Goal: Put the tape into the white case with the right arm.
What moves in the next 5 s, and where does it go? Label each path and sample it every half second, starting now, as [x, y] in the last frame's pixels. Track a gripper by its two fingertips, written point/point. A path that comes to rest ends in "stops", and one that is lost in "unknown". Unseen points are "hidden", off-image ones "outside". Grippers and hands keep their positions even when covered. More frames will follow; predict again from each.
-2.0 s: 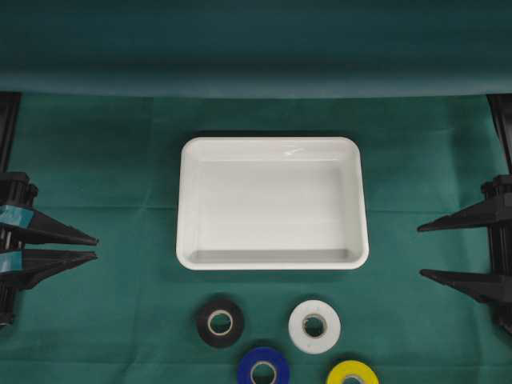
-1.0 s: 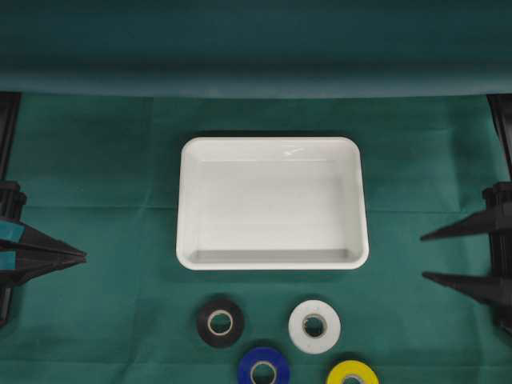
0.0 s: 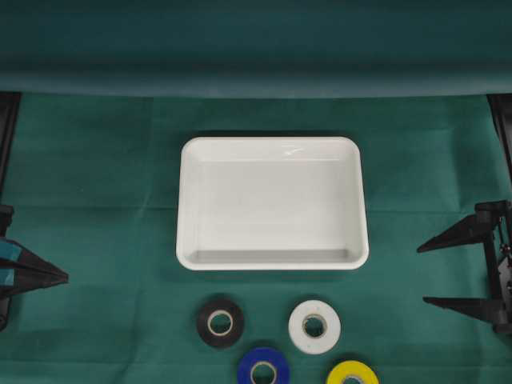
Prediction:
right gripper: [417, 250]/[423, 299] [418, 266]/[428, 315] [419, 281]/[433, 330] [403, 292]/[417, 341] [376, 300]/[390, 348] [348, 308]/[362, 356] [323, 316]/[335, 363] [318, 318]/[326, 366] [318, 320]/[324, 366] [315, 318]/[322, 365] [314, 321]/[320, 362]

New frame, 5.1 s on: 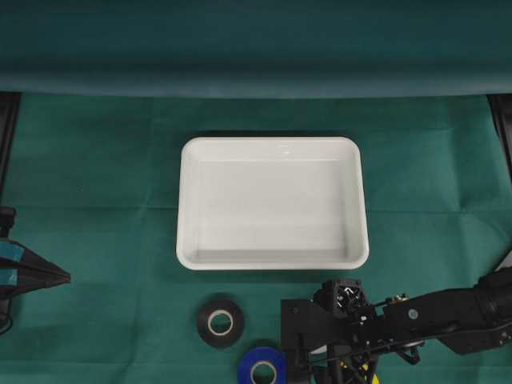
white tape roll: [314, 326] [314, 326] [315, 313] [315, 289] [315, 265] [315, 251] [314, 237] [314, 229] stops
right gripper: [314, 322]/[319, 362] [315, 332]/[318, 355] [315, 322]/[317, 340] [316, 297]/[317, 315] [317, 273]/[318, 290] [316, 258]/[316, 276] [316, 244]/[315, 262] [338, 232]/[337, 257] [394, 223]/[392, 265] [426, 223]/[420, 266] [425, 234]/[422, 279]

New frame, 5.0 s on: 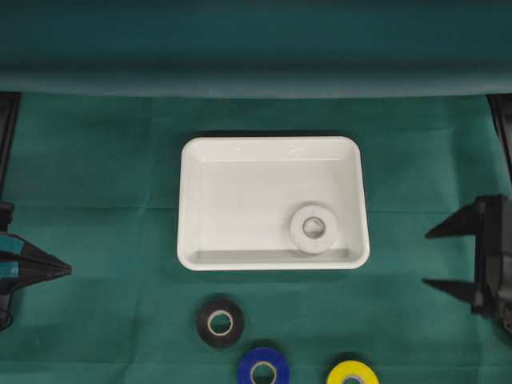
yellow tape roll: [352, 382] [352, 382] [352, 382] [352, 382] [352, 382] [352, 382] [352, 382] [352, 382] [349, 382] [345, 380] [339, 376]
right gripper: [425, 235]/[422, 280] [421, 284]/[432, 331] [414, 293]/[427, 341] [390, 307]/[404, 354] [359, 326]/[375, 372] [337, 338]/[354, 382] [336, 340]/[353, 382] [332, 341]/[351, 382] [332, 348]/[346, 379] [331, 355]/[342, 373] [330, 350]/[338, 368]

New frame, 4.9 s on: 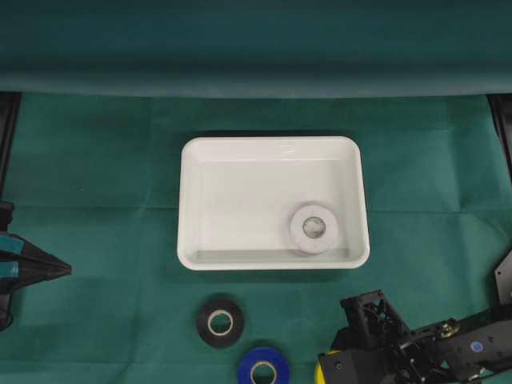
yellow tape roll: [341, 376] [328, 378] [291, 382] [286, 296] [285, 229] [289, 196] [301, 186] [310, 183] [309, 183] stops
right gripper: [332, 350]/[340, 367] [320, 351]/[327, 370] [283, 355]/[290, 374] [284, 271]/[287, 288] [287, 205]/[286, 222] [293, 173]/[290, 189] [306, 164]/[303, 179] [315, 160]/[311, 179] [319, 154]/[312, 192] [345, 153]/[338, 194] [389, 170]/[383, 211]

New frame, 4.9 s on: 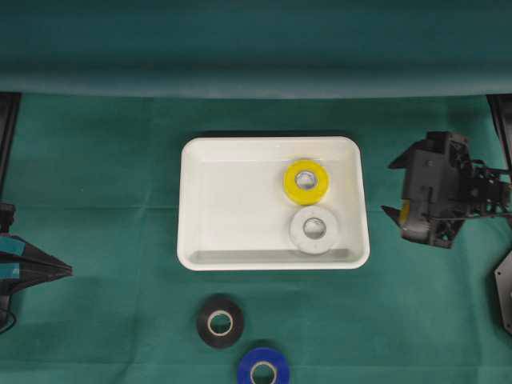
right gripper: [388, 166]/[382, 207] [392, 186]/[388, 228] [401, 246]/[408, 288] [410, 305]/[427, 347] [411, 318]/[433, 358] [389, 360]/[413, 382] outside outside outside outside outside

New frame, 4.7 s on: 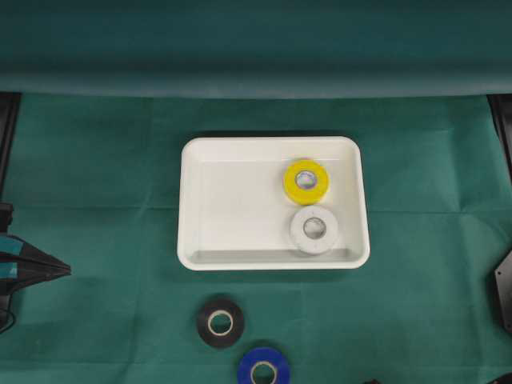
teal tape roll: hidden hidden hidden hidden hidden [313, 321] [291, 267] [284, 239] [274, 235] [254, 217] [247, 212]
right gripper: outside outside outside outside [326, 356]/[337, 364] [298, 296]/[309, 314] [282, 241]/[289, 259] [277, 214]/[281, 232] [275, 202]/[279, 235] [281, 203]/[287, 242] [317, 208]/[322, 250]

